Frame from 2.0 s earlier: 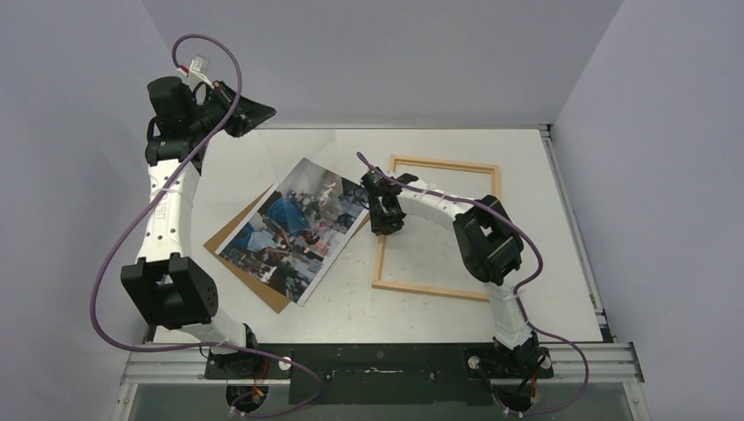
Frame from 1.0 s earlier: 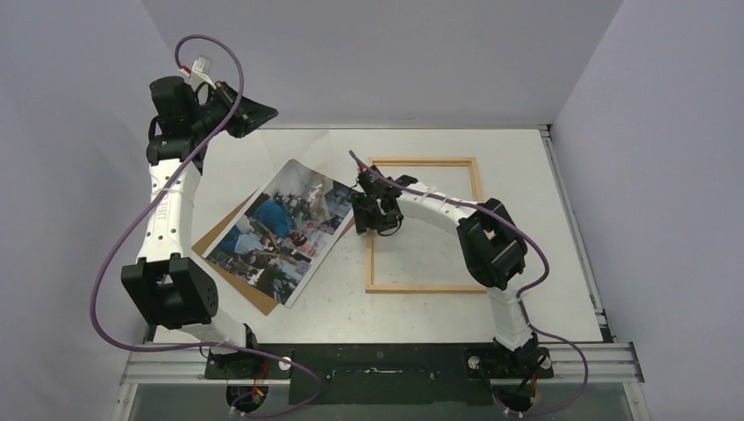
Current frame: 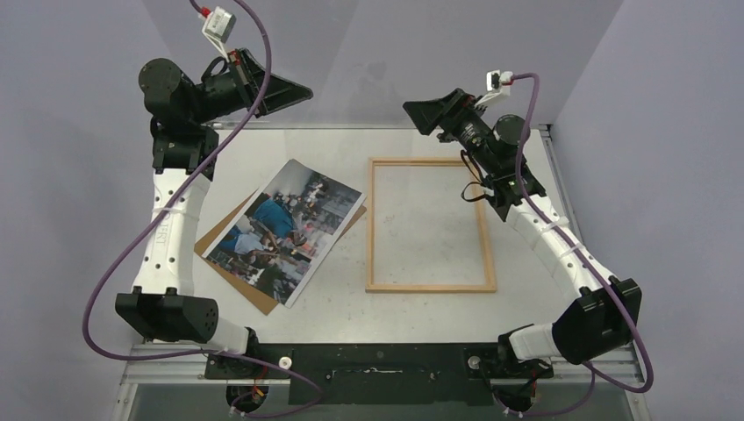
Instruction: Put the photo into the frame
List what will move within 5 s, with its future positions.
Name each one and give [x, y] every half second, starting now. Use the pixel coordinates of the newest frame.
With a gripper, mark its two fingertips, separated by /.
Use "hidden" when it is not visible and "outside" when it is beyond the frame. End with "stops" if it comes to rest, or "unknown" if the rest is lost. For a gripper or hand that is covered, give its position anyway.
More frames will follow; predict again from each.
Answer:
clear glazing sheet: [349, 110] [356, 99] [358, 98] [358, 96] [360, 95] [360, 95] [356, 96] [363, 112] [399, 179] [409, 208] [421, 218]
robot's left gripper: [311, 91]/[311, 91] [301, 78]/[301, 79] [302, 73]/[302, 73] [299, 70]/[299, 71] [297, 68]/[296, 69] [293, 63]/[293, 64] [285, 57]/[285, 58] [287, 72]/[287, 71] [278, 142]/[286, 127] [306, 180]/[316, 164] [330, 193]/[341, 178]
robot's right gripper: [406, 103]/[428, 107] [410, 99]/[419, 90] [423, 101]/[440, 94] [420, 89]/[432, 87] [436, 86]/[451, 86] [433, 95]/[430, 87] [429, 103]/[426, 97] [418, 113]/[418, 113] [412, 154]/[413, 155] [410, 166]/[411, 168] [435, 193]/[436, 194]

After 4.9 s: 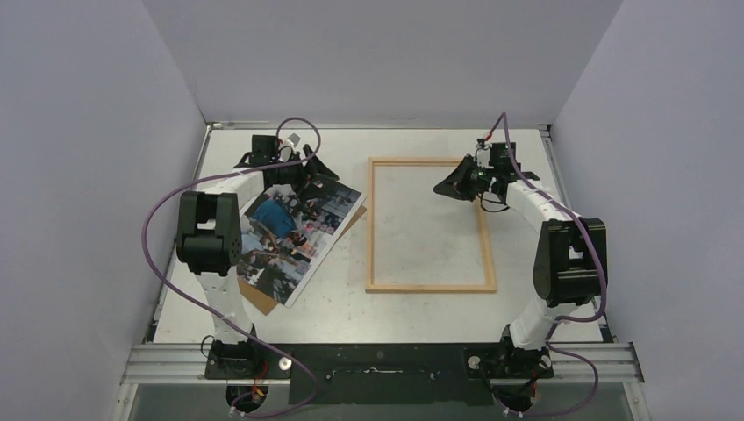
robot's left gripper: [327, 192]/[338, 177] [338, 200]/[348, 186] [355, 195]/[364, 187] [359, 195]/[367, 190] [362, 193]/[369, 189] [364, 186]/[370, 183] stops
robot's right gripper: [434, 189]/[435, 190] [453, 197]/[454, 198] [456, 206]/[457, 207] [461, 209]/[462, 210] [462, 202]/[463, 203] [463, 191]/[464, 192] [459, 179]/[460, 180] [454, 172]/[454, 173] [448, 182]/[449, 183] [451, 189]/[453, 190] [453, 180]/[454, 180]

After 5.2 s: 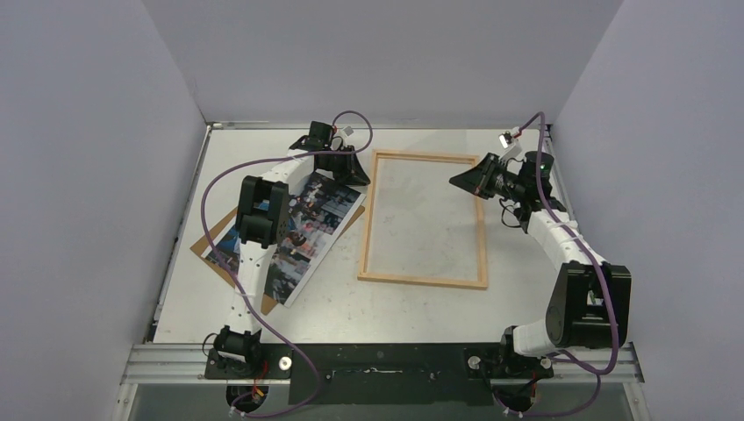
robot's right gripper: [450, 180]/[451, 180] [445, 178]/[446, 178] [444, 176]/[445, 176] [446, 182]/[447, 183] [454, 198]/[456, 198] [457, 202]/[458, 203] [459, 201]/[460, 201] [457, 202]/[458, 203] [455, 207]/[461, 211] [455, 205]/[471, 213] [466, 204]/[488, 213]

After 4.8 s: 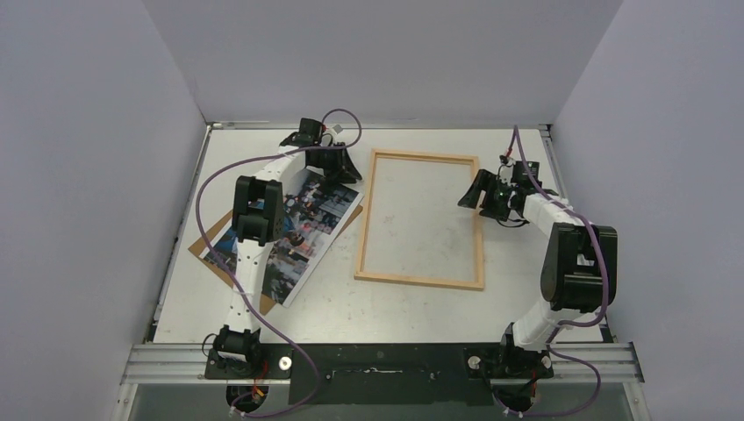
robot's left gripper: [356, 181]/[361, 178] [358, 181]/[366, 176] [363, 183]/[372, 177] [351, 186]/[364, 179] [301, 179]/[319, 171] [271, 216]/[283, 209] [278, 249]/[280, 247] [276, 255]/[278, 254] [276, 263]/[278, 262] stops
robot's right gripper: [460, 204]/[480, 212] [470, 210]/[492, 219] [461, 221]/[478, 227] [458, 214]/[478, 222] [432, 181]/[450, 191] [320, 226]/[338, 233] [300, 268]/[316, 274] [301, 267]/[316, 274] [299, 262]/[313, 269] [296, 253]/[309, 262] [294, 250]/[301, 255]

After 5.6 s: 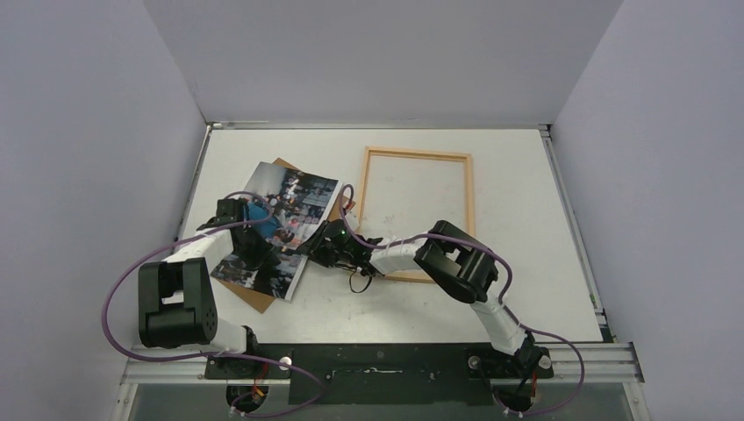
printed photo: [277, 229] [274, 229] [285, 219] [323, 212] [389, 196] [440, 192] [450, 188] [458, 181] [464, 172] [464, 172] [451, 192]
robot's left gripper: [277, 262]/[279, 261] [275, 260]/[277, 258] [251, 210]/[270, 197] [257, 160]/[276, 145] [313, 191]/[334, 180] [334, 221]/[355, 211] [344, 218]/[361, 210] [346, 217]/[362, 210] [347, 217]/[362, 212] [345, 220]/[360, 215] [331, 215]/[347, 210]
robot's right gripper: [299, 248]/[305, 253] [300, 246]/[302, 247] [314, 226]/[316, 226] [355, 212]/[357, 211] [410, 194]/[412, 193] [455, 188]/[458, 188] [471, 174]/[473, 174] [471, 175]/[474, 175] [473, 181]/[476, 181] [477, 167]/[480, 168] [430, 188]/[433, 188]

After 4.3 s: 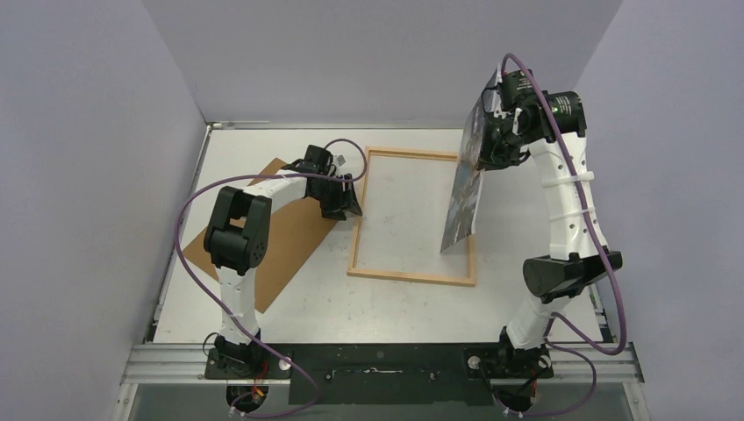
printed photo: [468, 165] [456, 185] [443, 205] [437, 213] [436, 213] [428, 213] [419, 213] [413, 213] stops
robot's left gripper: [347, 218]/[361, 214] [339, 221]/[355, 217] [321, 205]/[338, 198] [322, 205]/[339, 198] [322, 205]/[339, 198] [320, 206]/[339, 197] [323, 206]/[342, 198] [333, 215]/[351, 207] [338, 236]/[357, 229] stops
robot's right gripper: [478, 168]/[481, 168] [447, 178]/[449, 178] [426, 196]/[428, 196] [422, 195]/[424, 195] [415, 194]/[423, 196] [403, 180]/[432, 191] [430, 174]/[460, 188] [454, 215]/[486, 225] [464, 259]/[486, 264] [469, 270]/[487, 274] [469, 270]/[481, 273]

